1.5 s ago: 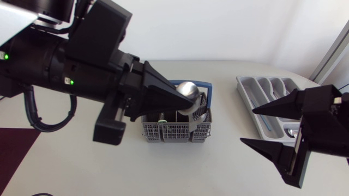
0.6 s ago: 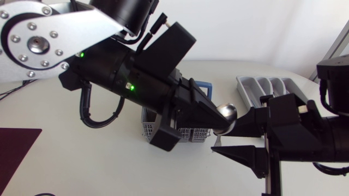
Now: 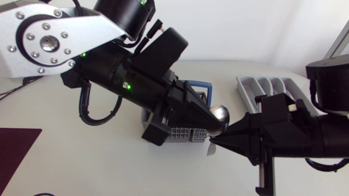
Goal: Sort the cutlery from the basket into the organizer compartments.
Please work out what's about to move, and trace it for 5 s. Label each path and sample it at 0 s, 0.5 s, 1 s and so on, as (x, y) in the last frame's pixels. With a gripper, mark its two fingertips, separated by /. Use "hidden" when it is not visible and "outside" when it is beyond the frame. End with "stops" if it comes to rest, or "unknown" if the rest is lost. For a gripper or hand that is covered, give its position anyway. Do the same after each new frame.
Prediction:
metal spoon: (217, 125) (217, 133) (217, 141) (219, 148) (223, 156) (238, 144) (266, 94) (275, 82) (271, 85) (269, 90) (267, 94)
robot's left gripper: (219, 132)/(219, 132) (219, 133)/(219, 133) (216, 132)/(218, 138) (206, 118)/(213, 136) (195, 92)/(211, 117) (174, 60)/(197, 81) (153, 61)/(176, 81) (151, 77)/(171, 97) (149, 79)/(169, 99) (150, 84)/(169, 104) (159, 89)/(176, 112)
robot's right gripper: (209, 142)/(209, 140) (209, 143)/(209, 143) (212, 150)/(212, 150) (218, 162)/(218, 162) (224, 169)/(224, 169) (239, 160)/(239, 160) (268, 101)/(268, 101) (275, 88)/(275, 88) (273, 88)/(273, 88) (266, 95)/(266, 95) (263, 97)/(270, 95)

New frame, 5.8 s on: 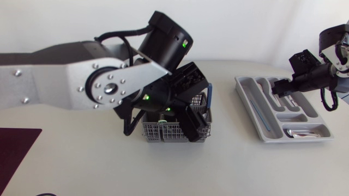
metal spoon: (198, 121) hidden hidden hidden hidden (195, 121) (196, 112) (198, 97) (200, 83) (194, 93) (189, 115)
robot's left gripper: (189, 104)/(202, 126) (194, 106)/(205, 123) (195, 111)/(204, 123) (199, 118)/(205, 127) (200, 121)/(204, 126) (201, 124)/(201, 124) (203, 106)/(203, 106) (204, 92)/(204, 92) (203, 71)/(203, 71) (199, 86)/(199, 86) (188, 118)/(188, 118)
robot's right gripper: (272, 92)/(288, 87) (273, 98)/(290, 93) (270, 103)/(288, 98) (269, 106)/(287, 99) (269, 106)/(287, 99) (267, 107)/(285, 101) (267, 108)/(285, 101) (263, 108)/(281, 101) (258, 104)/(278, 91) (240, 114)/(255, 90) (212, 146)/(221, 114)

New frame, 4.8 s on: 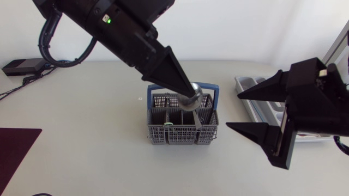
metal spoon: (191, 101) (189, 124) (190, 134) (191, 145) (194, 153) (220, 145) (262, 101) (279, 82) (277, 85) (272, 90) (270, 94)
robot's left gripper: (192, 102)/(192, 102) (187, 138)/(187, 138) (187, 151)/(187, 151) (188, 153)/(188, 153) (189, 145)/(187, 155) (197, 93)/(200, 112) (180, 78)/(192, 93) (175, 94)/(187, 111) (171, 98)/(182, 115) (171, 101)/(183, 119) (172, 105)/(184, 124)
robot's right gripper: (224, 128)/(237, 98) (204, 158)/(210, 123) (195, 167)/(197, 144) (192, 159)/(192, 155) (193, 167)/(193, 167) (215, 167)/(215, 167) (259, 109)/(259, 109) (278, 87)/(278, 87) (271, 84)/(271, 84) (268, 90)/(268, 90) (264, 98)/(270, 96)

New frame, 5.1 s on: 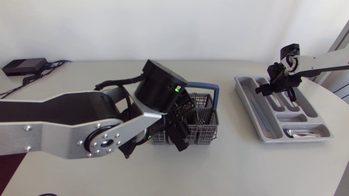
metal fork: (200, 122) hidden hidden hidden hidden hidden hidden hidden hidden (198, 118) (195, 111)
robot's left gripper: (173, 104)/(184, 124) (179, 101)/(190, 119) (181, 107)/(191, 125) (189, 113)/(199, 133) (197, 113)/(205, 129) (198, 119)/(202, 127) (200, 122)/(202, 127) (199, 122)/(201, 125) (198, 121)/(199, 122) (196, 114)/(196, 115) (188, 92)/(188, 92)
robot's right gripper: (264, 96)/(275, 93) (267, 90)/(285, 86) (271, 94)/(290, 90) (272, 97)/(291, 93) (274, 96)/(293, 92) (272, 98)/(291, 94) (240, 117)/(253, 103) (221, 149)/(227, 127) (216, 149)/(222, 128) (214, 151)/(219, 129) (211, 140)/(220, 117)

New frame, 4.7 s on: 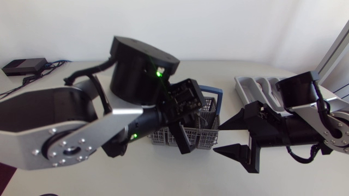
metal fork: (198, 118) (193, 106) (198, 96) (201, 100) (202, 101) (203, 101) (205, 102) (240, 90) (284, 75) (281, 84) (277, 92)
robot's left gripper: (194, 107)/(194, 107) (182, 92)/(182, 92) (181, 81)/(181, 81) (182, 85)/(183, 85) (184, 86)/(184, 86) (182, 84)/(188, 85) (180, 73)/(196, 74) (160, 54)/(175, 54) (155, 82)/(167, 96) (154, 99)/(162, 118) (149, 106)/(156, 126)
robot's right gripper: (212, 152)/(218, 129) (207, 129)/(220, 105) (202, 114)/(217, 93) (193, 106)/(202, 95) (194, 98)/(196, 95) (195, 97)/(195, 96) (196, 101)/(196, 101) (230, 85)/(230, 85) (288, 74)/(288, 74) (289, 78)/(289, 78) (280, 87)/(280, 87)

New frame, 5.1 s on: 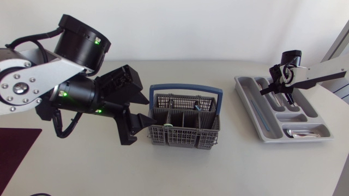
light green plastic fork: (168, 125) (168, 125) (168, 125) (168, 125) (168, 125) (168, 125) (169, 125) (169, 125) (170, 125) (170, 123) (172, 115)
robot's left gripper: (149, 107)/(155, 128) (151, 113)/(156, 136) (152, 116)/(156, 140) (161, 121)/(162, 145) (166, 118)/(163, 139) (165, 118)/(163, 134) (166, 121)/(164, 131) (167, 117)/(166, 126) (167, 123)/(166, 128) (167, 123)/(167, 123) (163, 105)/(163, 105)
robot's right gripper: (279, 89)/(279, 89) (275, 93)/(277, 92) (274, 93)/(286, 89) (280, 84)/(296, 78) (252, 120)/(265, 108) (227, 145)/(238, 127) (217, 154)/(226, 133) (211, 162)/(219, 140) (205, 165)/(212, 142) stops

